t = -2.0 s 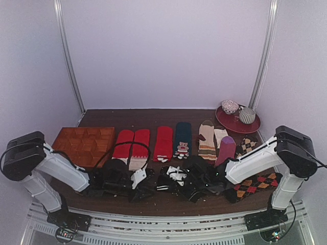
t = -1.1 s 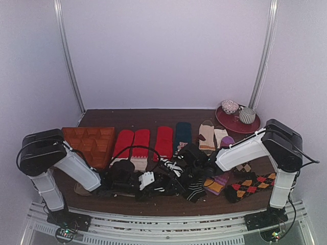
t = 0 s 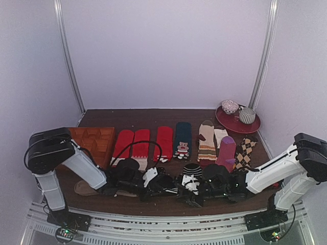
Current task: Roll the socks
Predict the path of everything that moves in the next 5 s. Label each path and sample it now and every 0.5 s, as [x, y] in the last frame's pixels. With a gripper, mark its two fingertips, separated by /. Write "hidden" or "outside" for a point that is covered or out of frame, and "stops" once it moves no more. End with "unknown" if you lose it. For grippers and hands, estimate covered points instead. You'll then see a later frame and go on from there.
left gripper: [166, 192]/[166, 187] [165, 192]/[165, 187] [156, 196]/[157, 189] [156, 193]/[157, 188] [163, 194]/[164, 186] [166, 194]/[166, 188] [166, 192]/[167, 188] [165, 192]/[165, 188] [163, 192]/[164, 188] [163, 192]/[163, 188] [161, 193]/[161, 189]
right gripper: [179, 199]/[178, 192] [171, 197]/[170, 191] [167, 194]/[166, 189] [171, 190]/[169, 186] [171, 190]/[170, 186] [174, 191]/[172, 187] [179, 195]/[178, 189] [175, 198]/[175, 191] [169, 197]/[169, 192] [167, 197]/[167, 191] [165, 193]/[165, 188]

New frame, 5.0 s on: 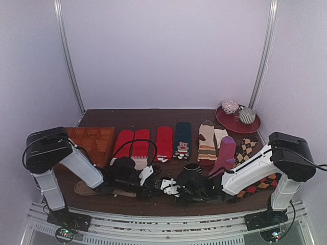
left gripper: [161, 193]/[162, 189] [154, 191]/[154, 187] [162, 195]/[163, 188] [165, 197]/[166, 189] [166, 196]/[167, 189] [166, 195]/[167, 190] [166, 194]/[166, 190] [165, 194]/[165, 190] [160, 188]/[159, 185] [163, 193]/[163, 186] [166, 192]/[166, 185]
right gripper: [165, 194]/[165, 189] [168, 187]/[167, 183] [169, 191]/[167, 187] [171, 192]/[169, 188] [171, 192]/[169, 189] [171, 196]/[170, 190] [169, 197]/[169, 191] [166, 196]/[166, 191] [167, 191]/[166, 187] [170, 189]/[168, 185] [171, 190]/[170, 186]

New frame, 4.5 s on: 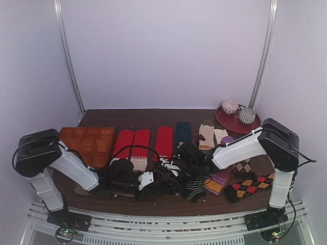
left gripper: [163, 193]/[163, 186] [166, 192]/[166, 185] [169, 190]/[169, 185] [172, 188]/[172, 184] [171, 188]/[171, 184] [171, 188]/[171, 184] [171, 188]/[171, 184] [171, 189]/[171, 184] [171, 189]/[171, 184] [170, 189]/[170, 184] [154, 195]/[157, 191]
right gripper: [170, 189]/[168, 185] [171, 190]/[170, 186] [173, 191]/[172, 186] [175, 191]/[174, 186] [177, 190]/[176, 185] [179, 189]/[178, 183] [177, 188]/[175, 183] [176, 188]/[174, 184] stops

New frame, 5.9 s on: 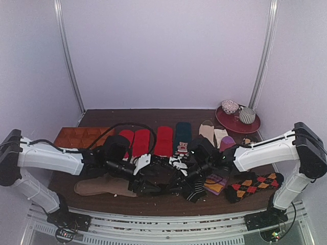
black sock with white stripes: [164, 189] [164, 187] [165, 185] [165, 184] [164, 180] [162, 175] [162, 173] [161, 173] [162, 173] [160, 153] [121, 133]
left gripper: [160, 191]/[159, 187] [161, 190]/[160, 186] [162, 190]/[161, 185] [164, 189]/[162, 185] [161, 189]/[161, 185] [161, 181]/[160, 178] [161, 179]/[160, 175] [162, 180]/[160, 172] [163, 177]/[161, 173] [159, 158]/[158, 154] [120, 137]/[118, 133]
right gripper: [168, 191]/[167, 187] [168, 190]/[167, 185] [168, 189]/[167, 184] [168, 187]/[168, 183] [167, 184]/[167, 179] [166, 179]/[166, 174] [166, 177]/[166, 173] [166, 177]/[166, 173] [167, 178]/[167, 172] [173, 159]/[173, 153] [182, 157]/[182, 152]

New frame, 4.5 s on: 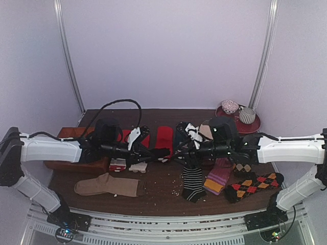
black sock with white stripes: [160, 153] [120, 132] [83, 124] [69, 124] [66, 129] [65, 132] stops
left gripper: [158, 158]/[157, 153] [119, 136]/[117, 132] [84, 128]/[82, 123] [72, 127]/[68, 124] [68, 132]/[64, 131] [68, 135]/[63, 134] [68, 136]/[63, 134] [67, 135]/[63, 134] [69, 135]/[65, 133] [73, 123]/[70, 117] [86, 119]/[85, 109]
right gripper: [173, 159]/[174, 153] [182, 157]/[182, 152] [187, 160]/[187, 155] [187, 166]/[188, 161] [185, 168]/[186, 164] [186, 169]/[187, 165] [189, 170]/[189, 166] [190, 172]/[191, 168] [190, 172]/[191, 168] [190, 170]/[191, 165] [192, 157]/[192, 152]

